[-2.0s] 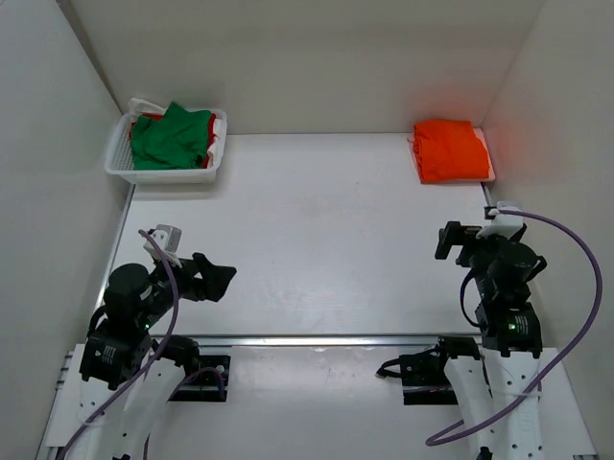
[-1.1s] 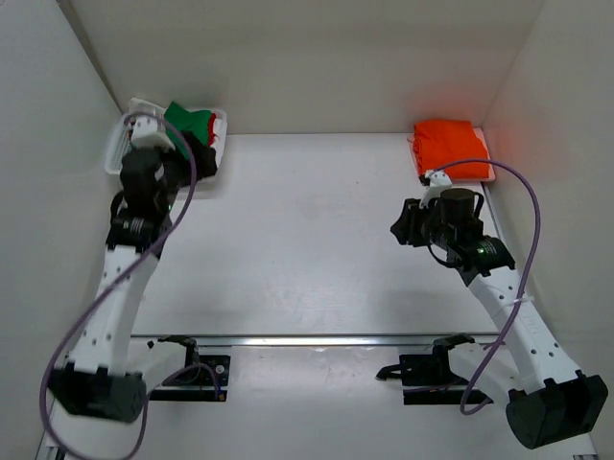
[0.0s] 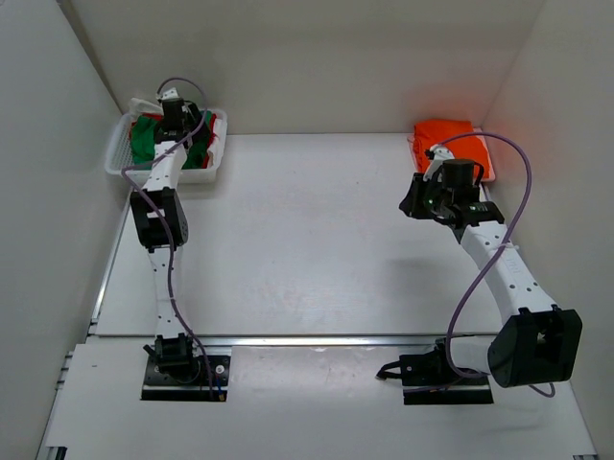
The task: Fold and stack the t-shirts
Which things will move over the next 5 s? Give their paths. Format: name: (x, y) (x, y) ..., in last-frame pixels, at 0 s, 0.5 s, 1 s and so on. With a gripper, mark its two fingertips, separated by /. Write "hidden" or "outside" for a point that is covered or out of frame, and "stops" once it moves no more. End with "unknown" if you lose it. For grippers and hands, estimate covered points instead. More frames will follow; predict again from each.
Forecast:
green t-shirt: (171, 140) (165, 136) (224, 102) (298, 235) (302, 241) (301, 241) (301, 238) (324, 233) (324, 233) (306, 241) (298, 250)
robot's left gripper: (186, 140)/(205, 130) (184, 117)/(186, 116) (197, 55)/(199, 54) (263, 198)/(281, 191) (221, 195)/(244, 188) (223, 223)/(245, 216) (261, 232)/(263, 232) (269, 255)/(293, 256) (274, 249)/(276, 249) (210, 230)/(210, 230) (202, 255)/(223, 249)
robot's right gripper: (401, 205)/(406, 206) (398, 205)/(404, 206) (399, 210)/(403, 210) (352, 235)/(370, 230) (308, 302)/(321, 293) (298, 300)/(312, 290) (315, 276)/(318, 274) (364, 241)/(368, 241) (370, 240)/(374, 240) (389, 248)/(393, 249) (393, 262)/(397, 263)

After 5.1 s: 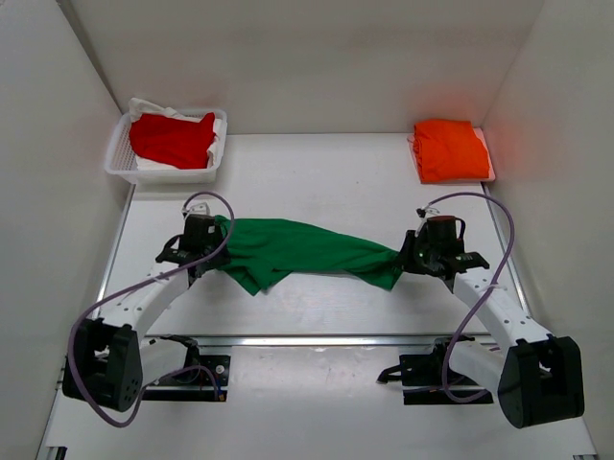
green t-shirt: (296, 251) (296, 251) (296, 251) (296, 251) (289, 237) (268, 216) (273, 228) (290, 238) (291, 223) stops
robot's left gripper: (212, 260)/(226, 256) (233, 276)/(244, 271) (235, 272)/(240, 270) (238, 268)/(238, 268) (213, 175)/(213, 175) (182, 139)/(182, 139) (165, 88)/(165, 88) (257, 127)/(268, 121) (232, 223)/(247, 217) (232, 297)/(256, 288) (235, 302)/(258, 297)
robot's right gripper: (395, 262)/(399, 263) (394, 263)/(398, 264) (394, 264)/(398, 264) (393, 264)/(397, 265) (404, 240)/(408, 240) (416, 216)/(421, 216) (417, 214)/(421, 213) (394, 226)/(414, 231) (395, 229)/(411, 233) (379, 230)/(397, 232) (371, 224)/(388, 226)

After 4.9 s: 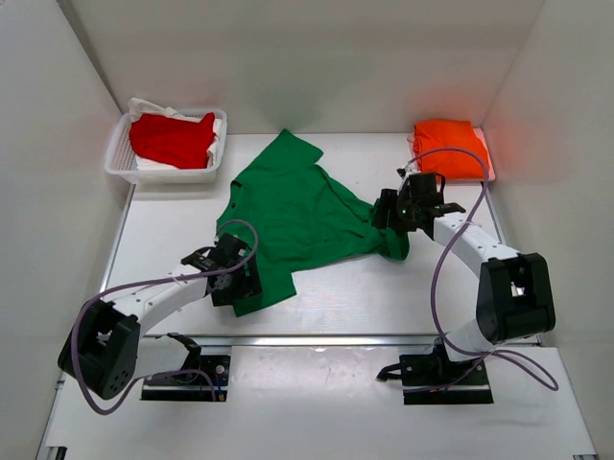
robot's left gripper: (234, 302)/(260, 295) (243, 300)/(243, 300) (233, 287)/(233, 287) (236, 293)/(236, 293) (235, 292)/(235, 292) (237, 275)/(237, 275) (238, 274)/(238, 274) (238, 279)/(238, 279) stops
robot's right gripper: (373, 223)/(390, 225) (373, 224)/(391, 225) (375, 217)/(388, 218) (375, 215)/(387, 216) (376, 207)/(380, 208) (386, 211)/(389, 211) (400, 228)/(402, 229) (390, 227)/(401, 231) (395, 235)/(397, 236) (399, 231)/(407, 235) (401, 227)/(413, 234)

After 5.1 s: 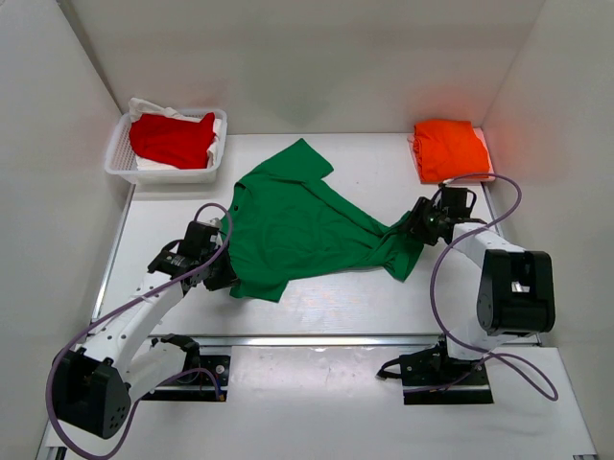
green t-shirt: (302, 225) (302, 225) (313, 212) (319, 181) (317, 177) (322, 180) (330, 109) (330, 191) (311, 248) (310, 245) (310, 240)
robot's left gripper: (239, 281)/(239, 281) (239, 281)/(239, 281) (235, 264)/(235, 264) (196, 97)/(196, 97) (173, 58)/(173, 58) (211, 64)/(211, 64) (209, 56)/(209, 56) (240, 212)/(240, 212) (238, 282)/(238, 282) (229, 266)/(229, 266) (226, 248)/(226, 248)
robot's right gripper: (400, 228)/(412, 235) (396, 223)/(404, 228) (404, 210)/(406, 211) (467, 153)/(470, 153) (487, 122)/(491, 122) (466, 108)/(469, 109) (473, 87)/(476, 88) (434, 214)/(437, 215) (413, 286)/(416, 288) (420, 286)/(423, 287) (423, 268)/(425, 269)

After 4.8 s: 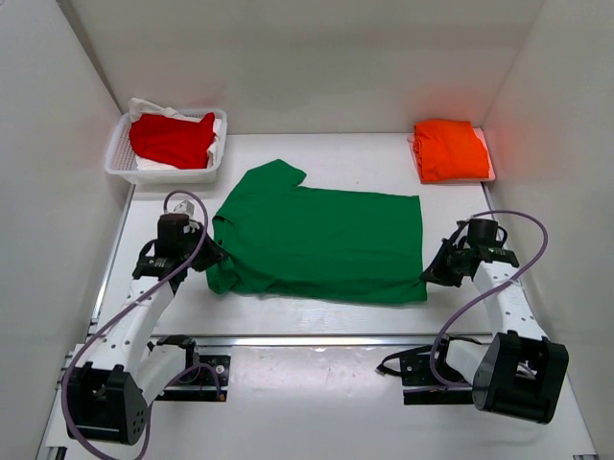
robot's left gripper: (226, 253)/(226, 253) (226, 240)/(226, 240) (214, 227)/(230, 217) (224, 283)/(238, 277) (221, 305)/(234, 302) (230, 207)/(248, 203) (246, 190)/(263, 184) (243, 175)/(262, 168) (254, 183)/(257, 183) (257, 185)/(257, 185) (255, 188)/(255, 188)
robot's right gripper: (422, 276)/(425, 278) (422, 261)/(424, 263) (420, 243)/(435, 251) (381, 266)/(396, 272) (386, 292)/(402, 298) (405, 234)/(423, 240) (407, 214)/(422, 220) (407, 208)/(421, 213) (406, 208)/(420, 214) (401, 204)/(415, 211) (403, 206)/(405, 207)

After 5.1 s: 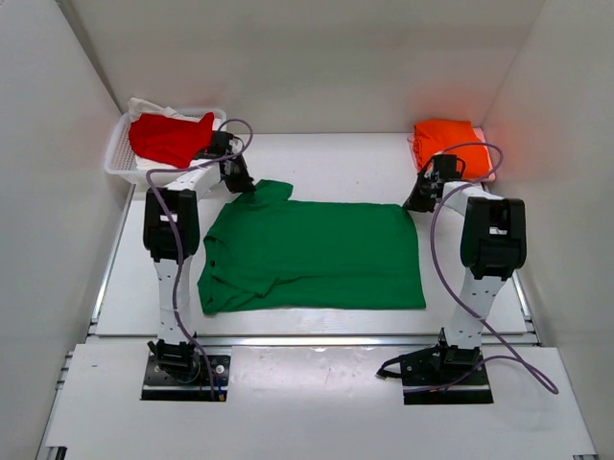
green t-shirt: (307, 253) (313, 255) (310, 268) (310, 271) (311, 272) (311, 273) (312, 274) (312, 274) (314, 271) (327, 253) (311, 240)
robot's left gripper: (254, 189)/(254, 189) (242, 197)/(242, 197) (229, 231)/(229, 231) (226, 256)/(226, 256) (227, 259)/(227, 259) (230, 267)/(230, 267) (230, 267)/(230, 267) (224, 257)/(230, 255) (242, 279)/(248, 278) (281, 204)/(284, 204) (298, 181)/(301, 180)
robot's right gripper: (405, 206)/(407, 207) (415, 204)/(417, 205) (412, 230)/(414, 231) (413, 246)/(415, 247) (413, 258)/(416, 259) (420, 257)/(423, 258) (422, 250)/(425, 251) (418, 253)/(431, 257) (386, 266)/(399, 269) (353, 304)/(364, 306) (296, 299)/(309, 298)

